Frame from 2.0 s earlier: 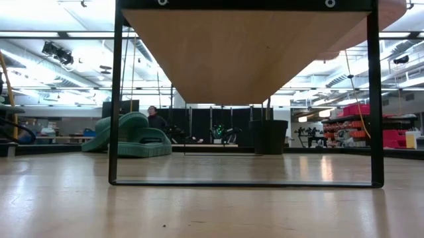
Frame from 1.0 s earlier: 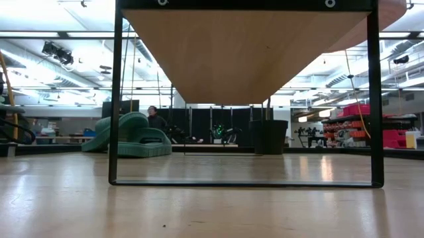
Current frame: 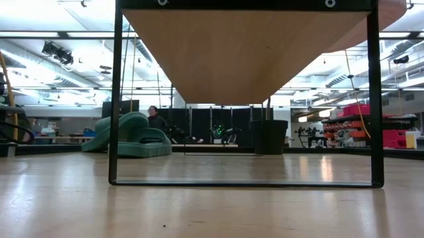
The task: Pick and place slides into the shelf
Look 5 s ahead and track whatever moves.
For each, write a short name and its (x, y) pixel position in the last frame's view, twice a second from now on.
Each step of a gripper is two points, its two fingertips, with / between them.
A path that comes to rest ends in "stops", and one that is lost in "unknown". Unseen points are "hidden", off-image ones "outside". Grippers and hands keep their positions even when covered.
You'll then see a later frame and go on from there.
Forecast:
left gripper: outside (222, 12)/(222, 20) (213, 30)/(213, 38) (210, 34)/(210, 41) (207, 35)/(207, 43) (207, 40)/(207, 48) (207, 46)/(207, 54) (207, 48)/(207, 56) (210, 48)/(210, 56) stops

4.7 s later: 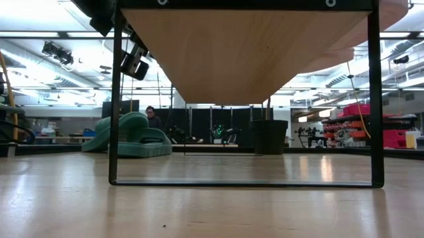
pink slide sandal: (274, 50) (274, 48) (270, 44) (268, 48) (264, 46) (265, 46) (265, 47) (265, 49) (264, 50) (262, 50) (260, 50)
left gripper: (213, 50)/(213, 58) (213, 50)/(213, 58) (210, 47)/(210, 55) (207, 50)/(207, 58) (203, 52)/(203, 59) (205, 52)/(205, 59) (205, 52)/(204, 60) (204, 51)/(201, 64) (203, 45)/(191, 73) (194, 39)/(179, 76) (179, 34)/(164, 74)

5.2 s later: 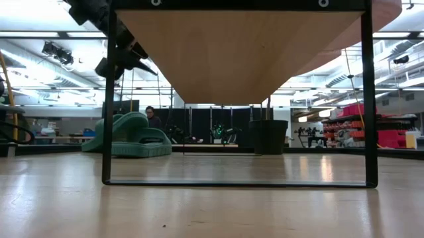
left gripper: (172, 34)/(158, 75) (173, 15)/(160, 53) (180, 11)/(171, 35) (187, 16)/(183, 28) (191, 20)/(189, 27) (188, 20)/(186, 27) (162, 24)/(158, 31) (121, 60)/(114, 63) (121, 72)/(116, 77) (125, 81)/(117, 85) (124, 91)/(115, 93)

